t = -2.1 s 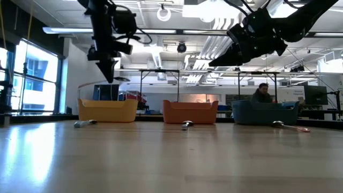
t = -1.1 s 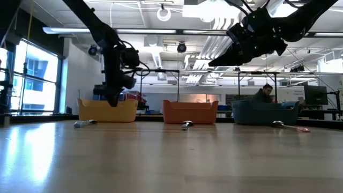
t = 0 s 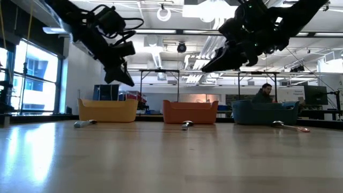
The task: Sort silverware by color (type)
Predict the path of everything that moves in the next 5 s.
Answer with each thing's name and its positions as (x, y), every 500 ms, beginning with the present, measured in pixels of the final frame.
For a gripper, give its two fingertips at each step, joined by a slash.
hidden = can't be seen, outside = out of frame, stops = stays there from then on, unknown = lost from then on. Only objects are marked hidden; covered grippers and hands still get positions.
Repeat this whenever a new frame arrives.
grey-handled spoon: (186, 125) (186, 125) (186, 125) (185, 125) (180, 116) (180, 88) (187, 103) hidden hidden hidden hidden
robot's left gripper: (133, 85)/(133, 85) (132, 89)/(133, 89) (132, 90)/(132, 90) (132, 90)/(132, 90) (131, 92)/(131, 92) (131, 91)/(131, 91) (132, 91)/(132, 91) (127, 95)/(127, 95) (89, 105)/(91, 106) (81, 115)/(90, 117) (93, 124)/(99, 125)
robot's right gripper: (204, 70)/(202, 69) (193, 101)/(190, 99) (191, 124)/(183, 120) (195, 126)/(190, 124) (193, 123)/(193, 122) (190, 92)/(190, 92) (196, 108)/(196, 108) (189, 96)/(190, 95) (177, 81)/(177, 81) (193, 60)/(193, 60) (203, 42)/(203, 42)

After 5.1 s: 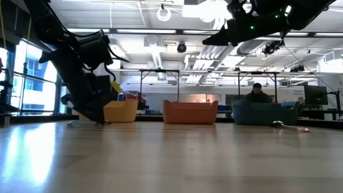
blue-handled spoon: (87, 123) (103, 114) (126, 95) (133, 80) (139, 70) (148, 64) (204, 55) (242, 78) (251, 95) hidden hidden
robot's left gripper: (95, 125)/(99, 127) (123, 114)/(123, 114) (144, 88)/(144, 88) (149, 73)/(149, 73) (157, 61)/(157, 61) (158, 61)/(157, 59) (156, 68)/(157, 64) (154, 70)/(154, 67) stops
robot's right gripper: (203, 42)/(203, 42) (202, 61)/(202, 61) (178, 70)/(178, 70) (164, 54)/(164, 61) (165, 52)/(164, 56) (164, 46)/(164, 46) (203, 31)/(203, 31) (254, 62)/(254, 62) (257, 83)/(257, 83) (260, 87)/(264, 89) (264, 87)/(268, 89)

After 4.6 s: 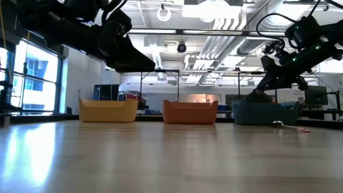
copper spoon: (290, 127) (290, 127) (290, 127) (287, 126) (283, 126) (241, 93) (208, 44) (206, 17) (208, 11) (207, 13) (192, 32)
robot's left gripper: (154, 69)/(155, 66) (153, 72)/(154, 69) (146, 86)/(146, 84) (146, 85)/(146, 84) (146, 85)/(146, 84) (153, 71)/(153, 68) (183, 66)/(188, 63) (206, 30)/(206, 19) (216, 22)/(215, 14) (215, 17)/(215, 17) (205, 55)/(205, 55)
robot's right gripper: (259, 86)/(264, 89) (263, 88)/(268, 90) (278, 108)/(283, 109) (277, 128)/(283, 127) (274, 129)/(275, 129) (231, 103)/(232, 103) (199, 41)/(199, 41) (201, 4)/(201, 4) outside outside (198, 19)/(199, 24)

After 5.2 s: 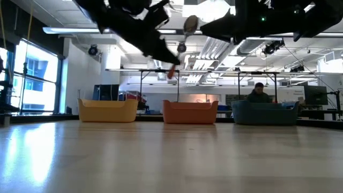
copper spoon: (183, 44) (133, 72) (118, 87) hidden hidden hidden hidden hidden hidden hidden hidden
robot's left gripper: (182, 63)/(182, 63) (116, 82)/(116, 82) (106, 102)/(106, 102) (105, 111)/(105, 111) (98, 109)/(97, 110) (121, 89)/(121, 89) (131, 77)/(132, 77) (116, 69)/(116, 69) (108, 58)/(108, 57) (96, 55)/(96, 54) (92, 50)/(92, 50)
robot's right gripper: (200, 28)/(202, 31) (202, 34)/(202, 34) (202, 35)/(202, 35) (202, 36)/(202, 36) (202, 36)/(202, 36) (211, 59)/(211, 59) (231, 59)/(231, 59) (241, 64)/(241, 64) (248, 58)/(248, 58) (261, 49)/(261, 49) (261, 48)/(261, 48)

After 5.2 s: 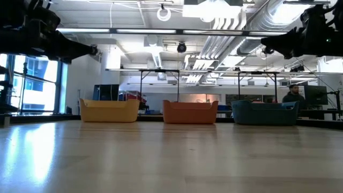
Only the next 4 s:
robot's right gripper: (261, 42)/(261, 42) (263, 34)/(263, 34) (261, 58)/(261, 58) stops

